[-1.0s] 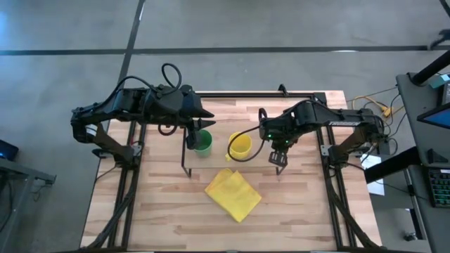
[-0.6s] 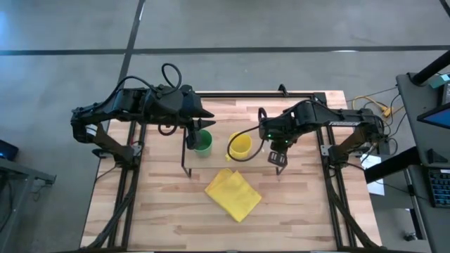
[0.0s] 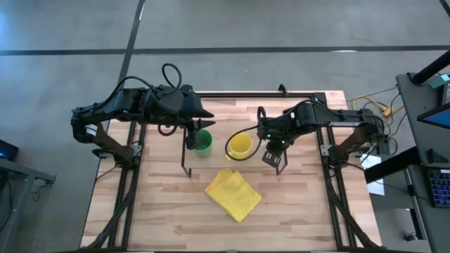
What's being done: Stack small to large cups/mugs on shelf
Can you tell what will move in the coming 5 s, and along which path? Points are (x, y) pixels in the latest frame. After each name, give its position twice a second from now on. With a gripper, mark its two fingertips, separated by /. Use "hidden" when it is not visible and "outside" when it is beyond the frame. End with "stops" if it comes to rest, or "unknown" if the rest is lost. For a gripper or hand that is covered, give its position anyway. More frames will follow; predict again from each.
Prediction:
robot's left gripper: (214, 116)/(215, 121) (206, 114)/(207, 118) (176, 109)/(179, 113) (165, 111)/(167, 114) (163, 124)/(165, 126) (166, 129)/(167, 131) (167, 131)/(168, 133) (172, 135)/(172, 137) (177, 141)/(176, 143) stops
robot's right gripper: (269, 151)/(270, 149) (282, 150)/(283, 148) (295, 130)/(296, 128) (315, 128)/(315, 126) (337, 111)/(337, 109) (325, 132)/(324, 130) (311, 143)/(310, 142) (304, 148)/(303, 146) (295, 155)/(294, 153) stops

